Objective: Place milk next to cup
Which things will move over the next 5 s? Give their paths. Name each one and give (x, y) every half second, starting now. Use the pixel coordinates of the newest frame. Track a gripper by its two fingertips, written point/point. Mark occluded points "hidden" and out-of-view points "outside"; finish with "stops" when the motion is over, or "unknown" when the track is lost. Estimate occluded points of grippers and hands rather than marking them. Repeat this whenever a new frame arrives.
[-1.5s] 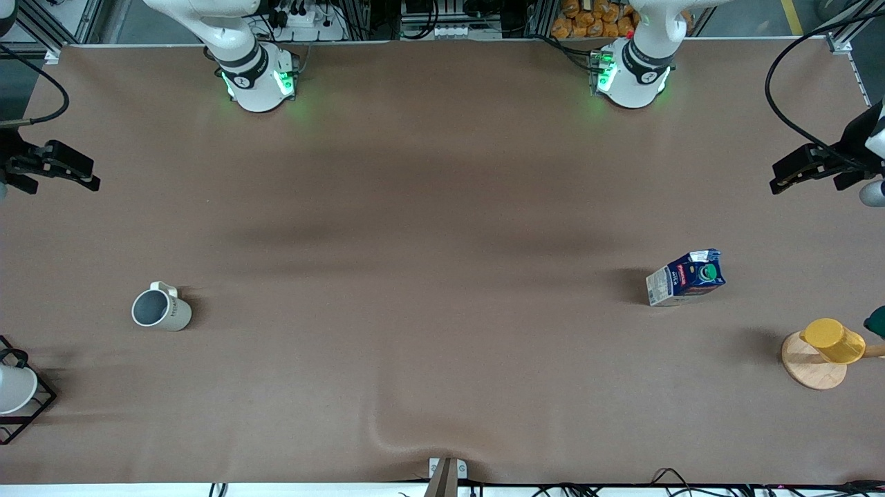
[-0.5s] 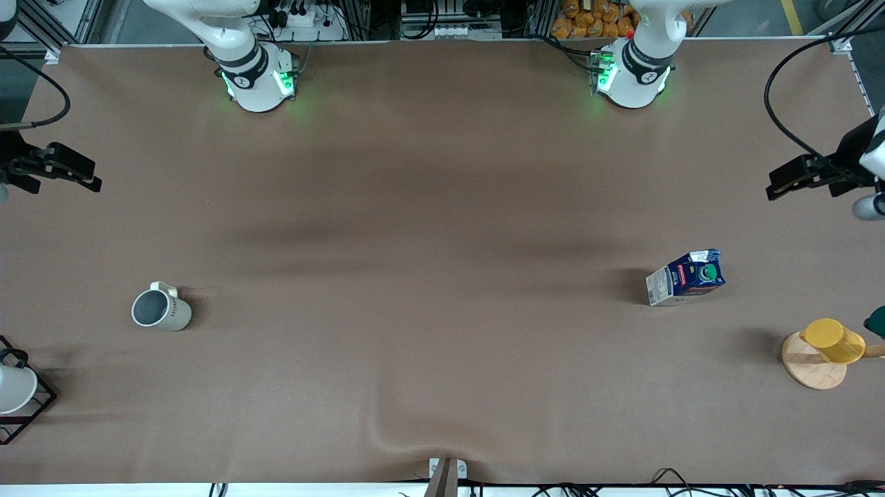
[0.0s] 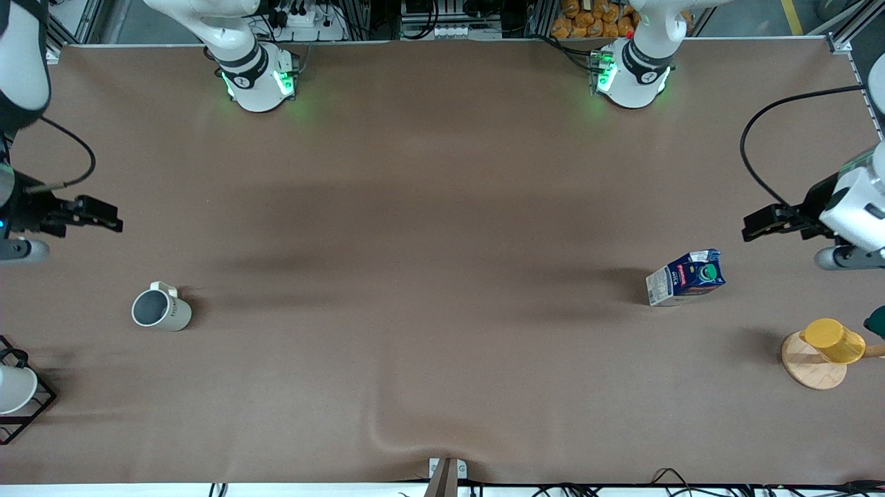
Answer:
grey-white mug: (162, 306) (162, 306) (162, 306) (162, 306) (163, 306) (180, 306) (224, 304) (286, 291) (364, 269) hidden hidden
blue and white milk carton: (686, 279) (686, 279) (686, 279) (686, 279) (686, 279) (686, 279) (686, 279) (686, 279) (687, 280) (663, 278) (614, 260)
robot's left gripper: (747, 236)/(801, 234) (722, 259)/(771, 257) (701, 274)/(746, 270) (690, 273)/(732, 269) (685, 275)/(726, 271) (683, 276)/(723, 272) (682, 278)/(720, 274) (684, 279)/(718, 275) (692, 279)/(713, 277) (670, 274)/(691, 273) (616, 254)/(638, 253)
robot's right gripper: (66, 231)/(119, 226) (76, 278)/(125, 266) (88, 312)/(130, 297) (116, 317)/(154, 302) (140, 310)/(155, 305) (147, 319)/(149, 318) (196, 327)/(198, 326) (271, 312)/(272, 310) (357, 286)/(358, 284) (416, 269)/(417, 267) (421, 277)/(424, 268)

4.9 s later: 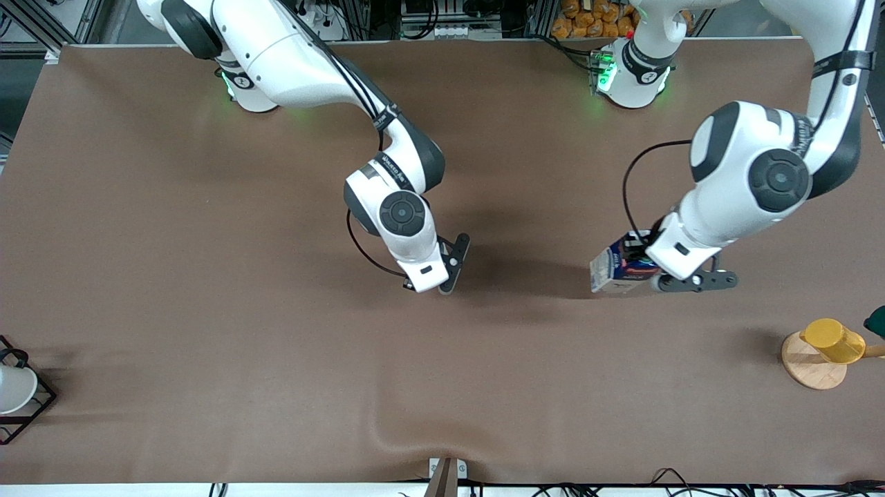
blue and white milk carton: (624, 264) (581, 246) (539, 228) (496, 211) (457, 203) (445, 210) (441, 214) (437, 216) stops
robot's left gripper: (628, 258)/(650, 257) (586, 241)/(608, 240) (534, 215)/(556, 214) (484, 194)/(507, 194) (445, 189)/(466, 189) (430, 198)/(451, 196) (428, 204)/(448, 202) (424, 206)/(444, 203) (422, 208)/(442, 206) (410, 209)/(450, 204) (465, 210)/(514, 202)
robot's right gripper: (423, 271)/(424, 268) (420, 288)/(431, 260) (366, 288)/(388, 250) (222, 316)/(256, 283) (143, 272)/(186, 244) (85, 234)/(137, 223) (63, 201)/(118, 194) (64, 202)/(119, 196) (58, 188)/(113, 185) (40, 173)/(95, 172) (35, 172)/(91, 171)

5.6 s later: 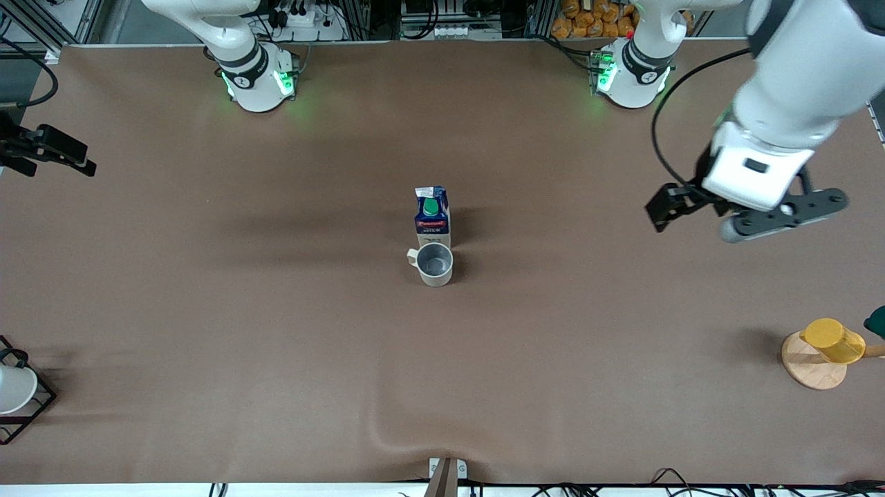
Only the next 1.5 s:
robot's left gripper: (658, 227)/(714, 212) (726, 210)/(780, 196) (729, 189)/(782, 178) (720, 187)/(776, 180)

